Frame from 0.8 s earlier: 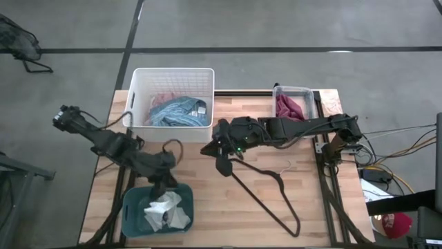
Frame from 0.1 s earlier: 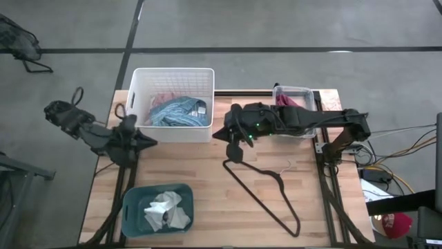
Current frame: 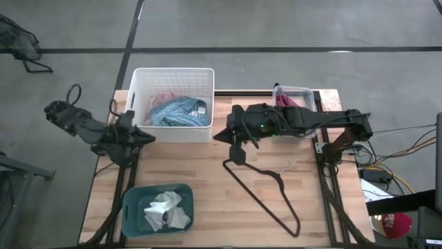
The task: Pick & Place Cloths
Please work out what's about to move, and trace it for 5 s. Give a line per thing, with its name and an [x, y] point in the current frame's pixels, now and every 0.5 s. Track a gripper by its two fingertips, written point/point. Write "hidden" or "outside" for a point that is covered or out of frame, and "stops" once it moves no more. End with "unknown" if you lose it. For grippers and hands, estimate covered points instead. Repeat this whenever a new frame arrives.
robot's left gripper: [161, 143]/[161, 144] [161, 150]/[161, 151] [159, 157]/[159, 158] [165, 163]/[164, 164] [168, 166]/[168, 167] stops
robot's right gripper: [214, 138]/[214, 138] [214, 146]/[214, 146] [231, 148]/[231, 148] [249, 148]/[249, 148] [266, 152]/[266, 152] [275, 146]/[275, 146] [282, 156]/[282, 156] [288, 168]/[288, 168] [279, 159]/[279, 159] stops

